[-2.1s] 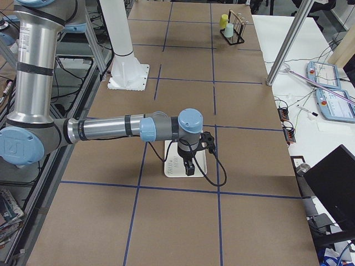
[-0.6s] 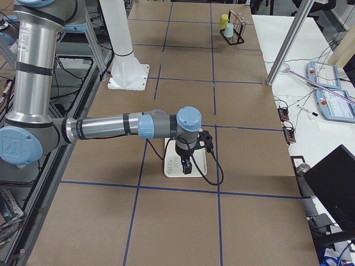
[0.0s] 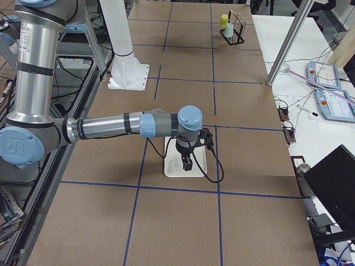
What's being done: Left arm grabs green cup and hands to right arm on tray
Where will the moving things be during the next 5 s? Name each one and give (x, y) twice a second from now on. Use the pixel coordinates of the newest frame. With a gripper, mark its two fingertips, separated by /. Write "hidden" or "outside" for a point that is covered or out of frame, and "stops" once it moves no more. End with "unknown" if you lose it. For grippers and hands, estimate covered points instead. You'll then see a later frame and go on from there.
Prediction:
pale green cup: (229, 30) (229, 30) (229, 30) (229, 30) (229, 30) (229, 30) (229, 30) (229, 29) (229, 20) (223, 24) (215, 30)
robot's left gripper: outside/(201, 2) (215, 7)/(214, 12) (225, 18)/(225, 24) (226, 20)/(228, 26) (227, 21)/(229, 28) (228, 24)/(230, 30) (228, 26)/(229, 33) (229, 26)/(230, 31) (229, 16)/(230, 21) (225, 10)/(226, 15) (216, 22)/(217, 25)
robot's right gripper: (181, 150)/(185, 168) (180, 150)/(185, 167) (181, 151)/(186, 168) (180, 152)/(186, 169) (180, 152)/(185, 169) (180, 152)/(185, 169) (180, 151)/(185, 169) (179, 152)/(184, 169) (178, 152)/(183, 169) (178, 146)/(183, 163) (188, 127)/(193, 143)

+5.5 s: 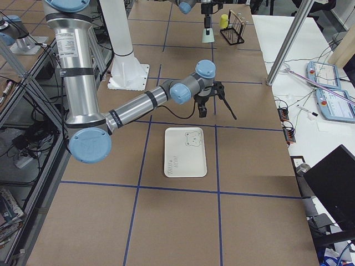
pale green cup: (208, 36) (204, 40) (201, 43) (196, 43) (192, 44) (189, 44) (186, 44) (185, 44) stops
robot's left gripper: (207, 35)/(208, 35) (203, 41)/(204, 38) (199, 46)/(200, 40) (193, 46)/(194, 38) (188, 46)/(189, 37) (185, 47)/(186, 38) (182, 47)/(185, 38) (181, 47)/(184, 38) (180, 47)/(182, 38) (180, 47)/(182, 38) (179, 47)/(183, 34)
robot's right gripper: (197, 103)/(201, 117) (191, 72)/(192, 86) (189, 53)/(188, 68) (192, 42)/(188, 58) (188, 38)/(184, 51) (185, 35)/(181, 47) (184, 34)/(181, 46) (183, 35)/(180, 45) (181, 37)/(180, 41) stops

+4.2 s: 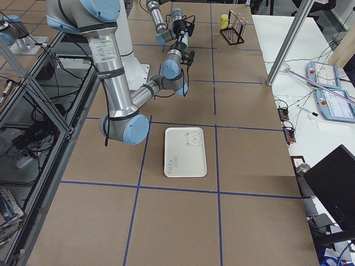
pale green cup: (184, 43) (183, 43) (186, 48) (197, 68) (207, 88) (201, 108) (195, 128) (190, 139) (185, 140) (186, 142) (187, 144)
robot's left gripper: (180, 47)/(182, 38) (180, 47)/(183, 36) (180, 47)/(183, 34) (183, 47)/(186, 34) (196, 52)/(201, 42) (204, 53)/(208, 48) (207, 49)/(212, 47) (209, 48)/(214, 47) stops
robot's right gripper: (180, 38)/(180, 40) (180, 39)/(180, 40) (180, 41)/(180, 41) (190, 61)/(190, 61) (207, 84)/(207, 85) (206, 104)/(205, 105) (197, 123)/(197, 123) (191, 132)/(190, 133) (185, 133)/(185, 134) (181, 134)/(181, 135) (186, 139)/(186, 139)

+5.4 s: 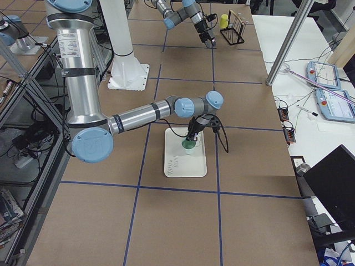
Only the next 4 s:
robot's left gripper: (209, 48)/(215, 46) (210, 48)/(215, 46) (210, 47)/(215, 45) (208, 36)/(211, 40) (213, 12)/(212, 19) outside outside outside outside
robot's right gripper: (187, 139)/(187, 140) (187, 136)/(187, 142) (192, 120)/(194, 133) (201, 111)/(202, 126) (203, 119)/(203, 135) (195, 132)/(196, 149) (189, 140)/(190, 157) (184, 143)/(184, 161) (181, 145)/(182, 163)

